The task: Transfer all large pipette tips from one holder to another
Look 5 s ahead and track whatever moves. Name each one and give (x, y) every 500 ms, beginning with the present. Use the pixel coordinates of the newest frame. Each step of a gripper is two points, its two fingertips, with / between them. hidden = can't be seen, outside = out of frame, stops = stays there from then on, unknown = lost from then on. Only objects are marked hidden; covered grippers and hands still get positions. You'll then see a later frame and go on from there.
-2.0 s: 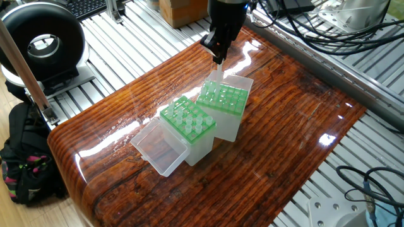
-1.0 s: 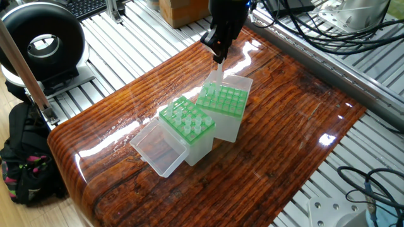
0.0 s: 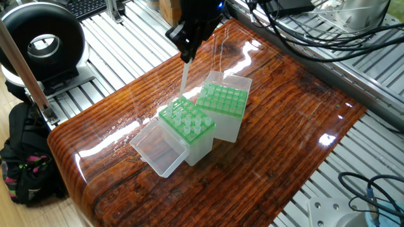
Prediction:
clear large pipette tip: (185, 76) (185, 76) (185, 76) (186, 78) (189, 85) (192, 92) (191, 94) (191, 95) (190, 103) (190, 122) (190, 122)
gripper: (185, 60)/(187, 59) (188, 68)/(189, 67) (191, 73)/(192, 72) (192, 75)/(193, 75) (192, 75)/(192, 75) (191, 73)/(192, 72) (190, 74)/(190, 74) (188, 78)/(191, 75) (185, 82)/(194, 75) (188, 79)/(196, 73) (197, 74)/(203, 68)

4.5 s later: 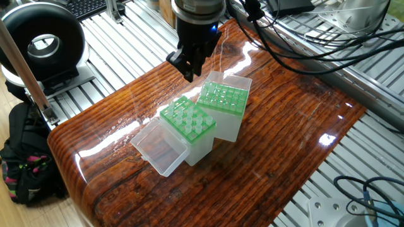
gripper: (191, 77)/(198, 71) (196, 73)/(202, 67) (192, 78)/(197, 71) (193, 86)/(197, 79) (195, 92)/(200, 84) (199, 96)/(203, 88) (200, 97)/(204, 89) (199, 96)/(202, 89) (199, 95)/(201, 90) (199, 92)/(200, 90) (198, 89)/(199, 87)

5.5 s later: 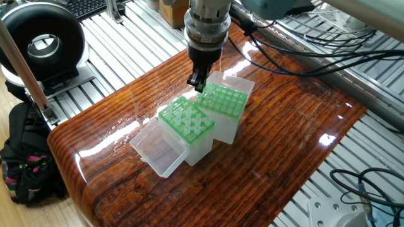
clear large pipette tip: (205, 100) (205, 100) (205, 97) (208, 87) (215, 82) (206, 78) (206, 78) (206, 78) (187, 76) (187, 76) (191, 84)
clear large pipette tip: (209, 102) (209, 102) (209, 102) (210, 106) (210, 110) stops
green-topped tip holder with few tips: (223, 107) (223, 107) (223, 108) (227, 111) (229, 115) stops
gripper: (198, 90)/(199, 88) (199, 84)/(200, 82) (201, 77)/(202, 75) (204, 73)/(205, 71) (207, 70)/(208, 68) (212, 67)/(214, 65) (210, 63)/(211, 61) (198, 59)/(200, 57) (186, 60)/(188, 58) (185, 62)/(187, 61) (188, 66)/(190, 65)

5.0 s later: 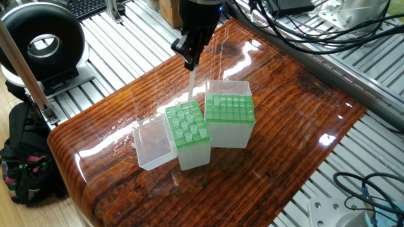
clear large pipette tip: (191, 84) (190, 86) (190, 87) (191, 89) (191, 89) (189, 104) (188, 120) stops
gripper: (189, 69)/(190, 67) (187, 69)/(189, 68) (186, 73)/(191, 68) (186, 74)/(191, 69) (185, 75)/(191, 70) (186, 76)/(192, 71) (185, 79)/(192, 72) (185, 79)/(193, 72) (196, 73)/(201, 66) (206, 75)/(210, 68) (206, 83)/(211, 75)

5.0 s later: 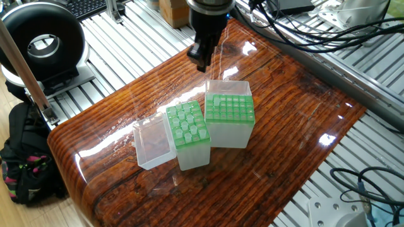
clear large pipette tip: (210, 110) (210, 110) (210, 110) (210, 110) (210, 110) (210, 110) (210, 110) (210, 110) (210, 110) (213, 88) (214, 74)
gripper: (207, 79)/(212, 72) (203, 88)/(209, 81) (202, 96)/(209, 90) (206, 99)/(213, 93) (205, 100)/(211, 93) (206, 99)/(210, 95) (209, 96)/(211, 94) (210, 92)/(213, 89) (209, 79)/(212, 76) (210, 65)/(213, 63) (212, 59)/(215, 56)

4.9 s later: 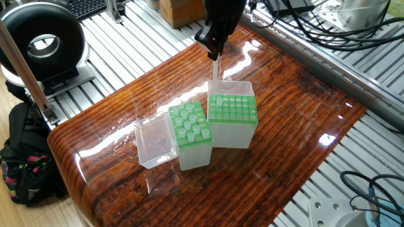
clear large pipette tip: (215, 74) (211, 74) (211, 74) (211, 74) (211, 74) (208, 92) (206, 100) stops
gripper: (211, 59)/(214, 56) (205, 59)/(209, 56) (200, 65)/(203, 63) (202, 76)/(205, 73) (203, 82)/(207, 79) (205, 86)/(208, 84) (205, 88)/(207, 86) (206, 83)/(209, 81) (208, 83)/(211, 80) (207, 86)/(211, 84) (208, 89)/(211, 86)

